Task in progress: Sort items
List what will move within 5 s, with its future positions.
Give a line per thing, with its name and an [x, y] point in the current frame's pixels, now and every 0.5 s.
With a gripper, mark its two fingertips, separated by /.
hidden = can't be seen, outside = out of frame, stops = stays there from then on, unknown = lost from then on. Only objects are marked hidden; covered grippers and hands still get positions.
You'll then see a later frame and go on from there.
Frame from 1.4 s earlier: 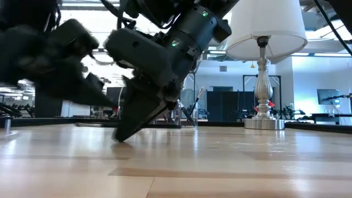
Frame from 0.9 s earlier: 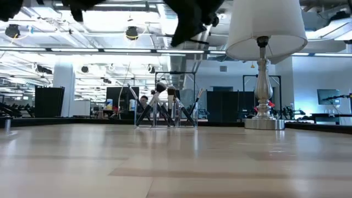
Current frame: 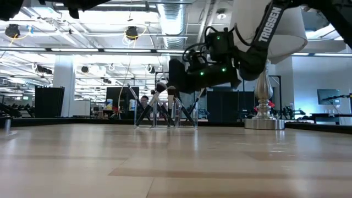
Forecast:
thin black makeup brush: [169, 103] [168, 106] [167, 109] stops
robot's left gripper: outside outside outside [105, 9]/[108, 7] outside [102, 7]/[102, 7] [91, 22]/[90, 22] [91, 27]/[90, 27] [94, 39]/[94, 39] [95, 44]/[95, 44] [95, 44]/[95, 44]
robot's right gripper: [165, 86]/[165, 86] [165, 87]/[166, 87] [165, 80]/[167, 81] [180, 20]/[183, 22] [248, 3]/[246, 6] outside/[277, 4] [304, 13]/[297, 17] [303, 26]/[295, 29] [302, 35]/[295, 37] stops

